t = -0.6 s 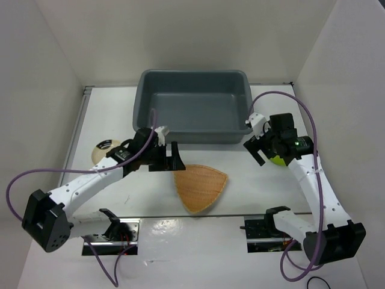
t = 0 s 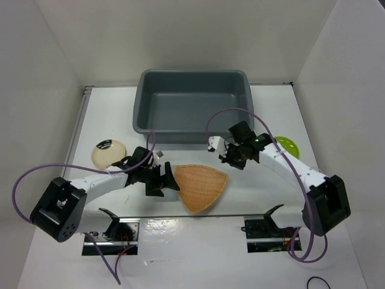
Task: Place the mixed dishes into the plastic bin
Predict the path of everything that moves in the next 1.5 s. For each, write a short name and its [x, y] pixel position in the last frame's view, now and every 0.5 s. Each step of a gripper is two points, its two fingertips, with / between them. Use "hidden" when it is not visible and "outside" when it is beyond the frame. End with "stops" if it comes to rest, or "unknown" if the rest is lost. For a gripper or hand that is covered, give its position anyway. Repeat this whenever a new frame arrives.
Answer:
robot's left gripper: [164, 195]/[179, 189] [168, 188]/[180, 181] [180, 192]/[189, 184] [192, 194]/[192, 194]
robot's right gripper: [231, 165]/[231, 165] [221, 177]/[221, 177] [220, 175]/[220, 175] [223, 172]/[223, 172]

